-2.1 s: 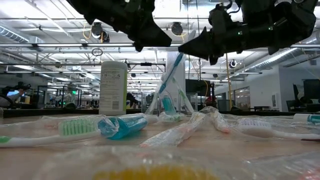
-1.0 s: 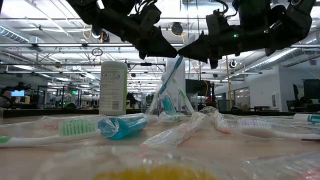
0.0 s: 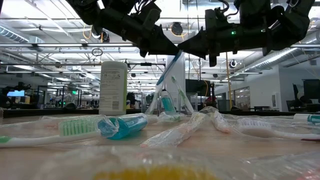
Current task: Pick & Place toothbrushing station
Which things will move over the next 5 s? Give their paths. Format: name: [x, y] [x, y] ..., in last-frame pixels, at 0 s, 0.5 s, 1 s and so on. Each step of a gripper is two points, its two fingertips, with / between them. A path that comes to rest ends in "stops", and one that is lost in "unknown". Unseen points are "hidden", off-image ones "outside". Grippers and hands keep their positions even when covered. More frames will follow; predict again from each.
wrapped blue toothbrush: [175, 58] [174, 58] [175, 57] [173, 55] [168, 49] [159, 39] [156, 60] [154, 80] [157, 90] stops
robot's left gripper: [176, 53]/[178, 51] [176, 53]/[177, 52] [177, 52]/[179, 47] [177, 50]/[180, 46] [178, 48]/[178, 48] [163, 36]/[163, 35] [157, 56]/[157, 56] [157, 74]/[159, 73] [149, 72]/[155, 71] [139, 39]/[145, 38] [138, 45]/[143, 44]
robot's right gripper: [180, 46]/[180, 47] [180, 47]/[180, 47] [180, 46]/[180, 47] [180, 39]/[180, 39] [179, 43]/[181, 46] [187, 76]/[190, 76] [188, 77]/[190, 77] [188, 77]/[190, 77] [188, 77]/[190, 77] [194, 88]/[195, 90] [213, 101]/[214, 102]

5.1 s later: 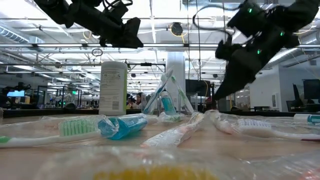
wrapped pale blue toothbrush: [243, 119] [243, 119] [243, 119] [212, 72] [187, 44] [187, 84] [191, 90] stops
wrapped pink toothbrush: [104, 120] [104, 120] [104, 120] [104, 120] [104, 120] [104, 120] [104, 120] [104, 120] [101, 119] [97, 118] [110, 103]
robot's left gripper: [139, 46]/[144, 45] [142, 45]/[147, 43] [143, 45]/[147, 43] [144, 28]/[149, 26] [144, 27]/[149, 25] [144, 31]/[149, 30] [145, 40]/[149, 37] [149, 65]/[152, 60] [139, 119]/[142, 119] [129, 129]/[129, 129] [147, 84]/[147, 84]
robot's right gripper: [216, 93]/[216, 94] [236, 108]/[234, 108] [234, 121]/[235, 120] [206, 60]/[206, 60] [185, 41]/[185, 41] [189, 72]/[189, 72] [193, 76]/[196, 75] [200, 59]/[202, 58] [204, 51]/[206, 50] stops

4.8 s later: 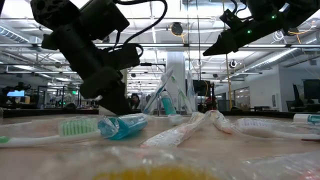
wrapped pink toothbrush: [97, 120] [130, 77] [150, 52] [149, 65] [147, 84] [146, 89] [153, 91] stops
wrapped orange toothbrush: [219, 121] [219, 121] [219, 121] [219, 121] [219, 121] [219, 121] [219, 121] [219, 121] [216, 123] [211, 122] [206, 118]
robot's left gripper: [135, 120]/[135, 120] [151, 41]/[151, 41] [151, 46]/[151, 46] [151, 53]/[151, 53] [145, 72]/[146, 73] [146, 71]/[149, 72] [141, 53]/[146, 53] [139, 44]/[144, 44] [140, 45]/[144, 45] stops
robot's right gripper: [204, 53]/[206, 52] [205, 53]/[207, 53] [205, 54]/[207, 53] [205, 54]/[207, 53] [204, 53]/[205, 53] [197, 55]/[196, 57] [194, 40]/[194, 47] [215, 99]/[218, 103] [209, 119]/[213, 121] [197, 114]/[201, 117] [190, 119]/[194, 122]

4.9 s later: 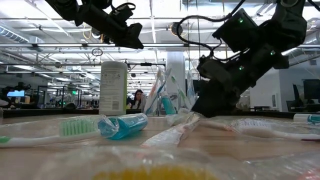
wrapped orange toothbrush: [207, 122] [200, 104] [192, 82] [189, 53] [189, 69] [189, 84] [187, 90] stops
wrapped green and white toothbrush: [174, 120] [171, 120] [167, 120] stops
robot's left gripper: [139, 47]/[144, 47] [139, 48]/[144, 48] [139, 48]/[144, 48] [139, 48]/[144, 48] [139, 48]/[144, 48] [139, 48]/[143, 48] [138, 50]/[143, 50] [143, 56]/[146, 55] [151, 66]/[147, 64] [167, 84]/[162, 85] [165, 112]/[157, 117]
robot's right gripper: [191, 115]/[195, 118] [190, 117]/[190, 118] [186, 64]/[186, 64] [190, 43]/[190, 43] [187, 67]/[187, 67] [191, 81]/[191, 81] [190, 76]/[194, 75] [199, 68]/[203, 66] [202, 54]/[206, 52] [204, 57]/[206, 55] [203, 58]/[205, 57]

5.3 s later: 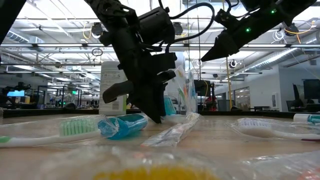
wrapped green and white toothbrush: [167, 120] [161, 60] [158, 53] [154, 82] [153, 88] stops
teal toothpaste tube: [123, 126] [123, 126] [123, 126] [123, 126] [123, 126] [123, 126] [123, 126] [123, 126] [121, 124] [118, 120] [115, 119]
robot's left gripper: [162, 120]/[157, 123] [167, 60]/[167, 60] [162, 40]/[162, 40] [160, 71]/[160, 71] [153, 80]/[154, 80] [153, 75]/[156, 76] [147, 60]/[154, 60] [144, 65]/[150, 63] [135, 62]/[142, 51] [139, 109]/[151, 98] [138, 98]/[150, 91]
robot's right gripper: [203, 59]/[205, 57] [204, 60]/[206, 59] [204, 60]/[206, 59] [204, 61]/[206, 60] [205, 62]/[207, 61] stops

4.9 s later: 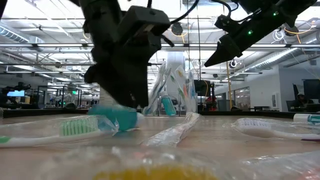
teal toothpaste tube: [115, 118] [113, 123] [112, 124] [115, 119] [146, 91] [156, 92] [165, 92] [172, 93] stops
robot's left gripper: [132, 109]/[144, 103] [131, 104]/[142, 99] [124, 126]/[132, 125] [138, 115]/[142, 114] [158, 83]/[162, 82] [178, 58]/[183, 58] [174, 77]/[178, 77] [176, 80]/[185, 81] [175, 72]/[184, 73] [187, 72]/[190, 72] [178, 78]/[186, 78]
robot's right gripper: [206, 64]/[208, 63] [211, 72]/[212, 71] [211, 74]/[212, 73] stops

